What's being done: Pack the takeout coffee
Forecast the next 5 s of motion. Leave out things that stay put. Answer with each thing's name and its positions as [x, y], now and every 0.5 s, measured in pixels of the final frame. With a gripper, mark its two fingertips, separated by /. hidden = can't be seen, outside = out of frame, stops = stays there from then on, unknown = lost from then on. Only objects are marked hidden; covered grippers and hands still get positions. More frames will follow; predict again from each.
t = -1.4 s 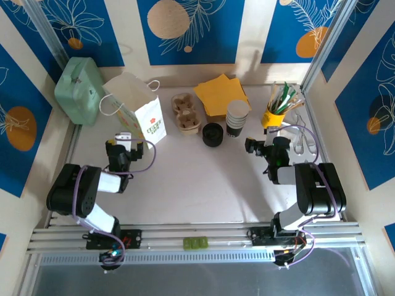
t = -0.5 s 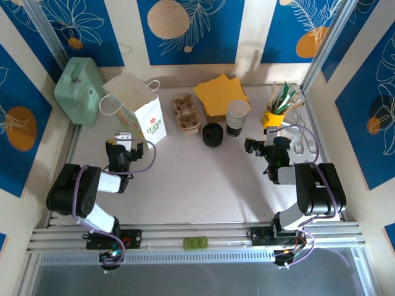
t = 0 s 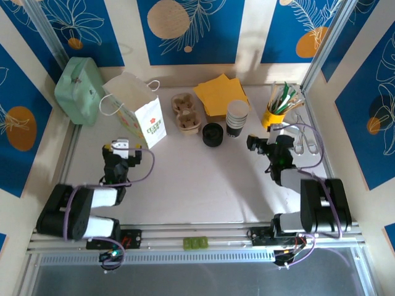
green paper cup: [237, 115] [237, 115] [237, 115] [237, 115] [237, 115] [237, 115] [238, 114] [239, 114] [244, 108] [251, 101] [254, 89]
stack of paper cups: [236, 120] [236, 120] [236, 120] [236, 120] [236, 120] [236, 120] [236, 120] [237, 120] [242, 119] [248, 118] [250, 117]
robot's left gripper: [112, 144]/[135, 145] [93, 141]/[116, 131] [115, 136]/[137, 132] [125, 139]/[145, 138] [125, 139]/[145, 139] [122, 139]/[142, 138] stops
robot's right gripper: [253, 136]/[273, 136] [260, 120]/[278, 129] [247, 108]/[265, 115] [248, 105]/[260, 110] [247, 109]/[254, 111] [248, 110]/[252, 111] [249, 110]/[251, 111] [250, 111]/[252, 111] [261, 108]/[262, 108] [264, 100]/[265, 100] [270, 86]/[271, 86]

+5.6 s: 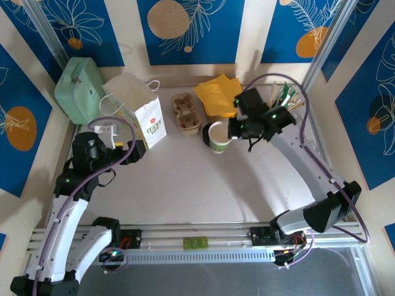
green paper cup: [220, 137] [208, 160] [200, 174] [202, 178] stops
robot's left gripper: [123, 144]/[143, 143] [126, 146]/[144, 143] [129, 146]/[146, 142] [128, 148]/[146, 144] [128, 148]/[146, 145] [133, 149]/[149, 147] [150, 153]/[166, 154] [153, 154]/[170, 156] [152, 153]/[170, 154] stops
robot's right gripper: [234, 131]/[235, 131] [221, 155]/[221, 155] [211, 168]/[212, 168] [213, 172]/[214, 171] [210, 172]/[218, 171] [216, 148]/[230, 148] [218, 134]/[230, 136] [219, 131]/[228, 133] stops

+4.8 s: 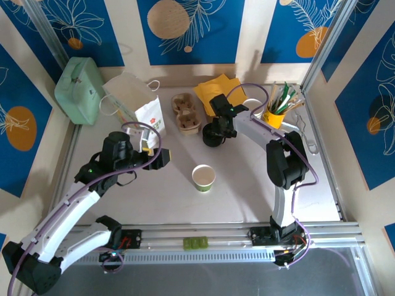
black cup lid: [213, 132] [212, 132] [212, 132] [212, 132] [212, 131] [213, 128] [211, 125] [201, 134] [193, 143] stops
robot's left gripper: [151, 151]/[169, 153] [151, 152]/[169, 154] [150, 153]/[168, 154] [150, 153]/[168, 154] [150, 153]/[168, 154] [155, 154]/[173, 156] [162, 151]/[179, 151] [178, 147]/[192, 145] [183, 144]/[192, 141] [187, 143]/[190, 142] [186, 144]/[189, 143]
robot's right gripper: [220, 132]/[226, 133] [221, 132]/[225, 133] [221, 132]/[226, 133] [221, 133]/[225, 134] [222, 133]/[224, 133] [222, 126]/[224, 127] [224, 126]/[226, 126] [211, 135]/[213, 135] [202, 144]/[203, 144] [200, 143]/[204, 142] [205, 145]/[217, 139]

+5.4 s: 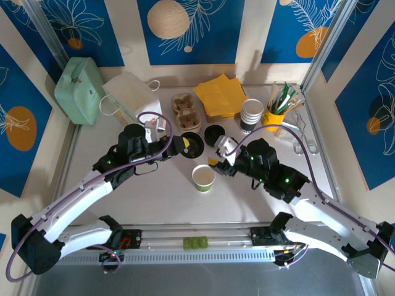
black cup lid: [191, 145] [195, 147] [199, 149] [198, 149] [198, 150] [198, 150] [198, 149] [197, 147] [197, 148] [200, 149] [206, 145]
robot's left gripper: [185, 144]/[188, 143] [193, 148]/[196, 145] [194, 150]/[197, 147] [194, 150]/[196, 147] [194, 150]/[196, 147] [193, 150]/[195, 148] [193, 150]/[196, 148] [193, 149]/[195, 146] [190, 149]/[195, 143] [153, 146]/[164, 140] [157, 151]/[169, 147]
robot's right gripper: [210, 158]/[219, 144] [207, 164]/[211, 150] [204, 162]/[207, 150] [205, 159]/[208, 150] [204, 159]/[205, 153] [204, 162]/[206, 153] [206, 159]/[208, 153] [205, 157]/[206, 150] [205, 154]/[206, 153] [208, 157]/[208, 156] [218, 146]/[218, 146]

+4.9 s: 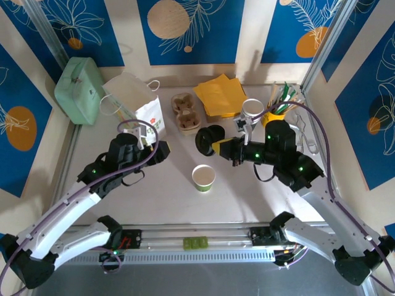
black cup lid: [206, 142] [210, 157] [212, 170] [210, 174] [208, 175] [206, 175] stops
robot's left gripper: [155, 150]/[168, 146] [160, 151]/[172, 147] [161, 151]/[172, 147] [160, 151]/[172, 147] [159, 150]/[170, 147] [159, 150]/[171, 147] [160, 151]/[171, 147] [162, 152]/[173, 149] [171, 156]/[184, 155] [180, 160]/[193, 162] [189, 167]/[200, 168]
robot's right gripper: [215, 145]/[215, 145] [225, 157]/[225, 157] [220, 167]/[220, 168] [218, 172]/[218, 172] [216, 171]/[218, 173] [216, 172]/[218, 175] [215, 174]/[217, 177] [215, 174]/[219, 178] [216, 169]/[221, 174] [216, 169]/[223, 174] [213, 172]/[221, 176]

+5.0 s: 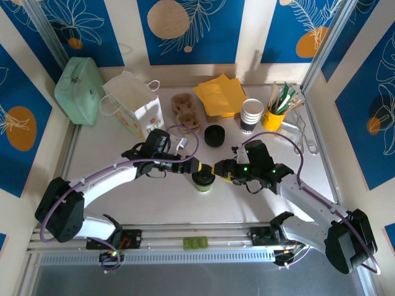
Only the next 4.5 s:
robot's left gripper: [189, 167]/[200, 168] [191, 170]/[200, 171] [191, 172]/[200, 173] [192, 172]/[199, 173] [192, 172]/[198, 172] [192, 172]/[199, 173] [193, 171]/[199, 172] [193, 170]/[200, 172] [190, 171]/[199, 173] [168, 157]/[185, 159]

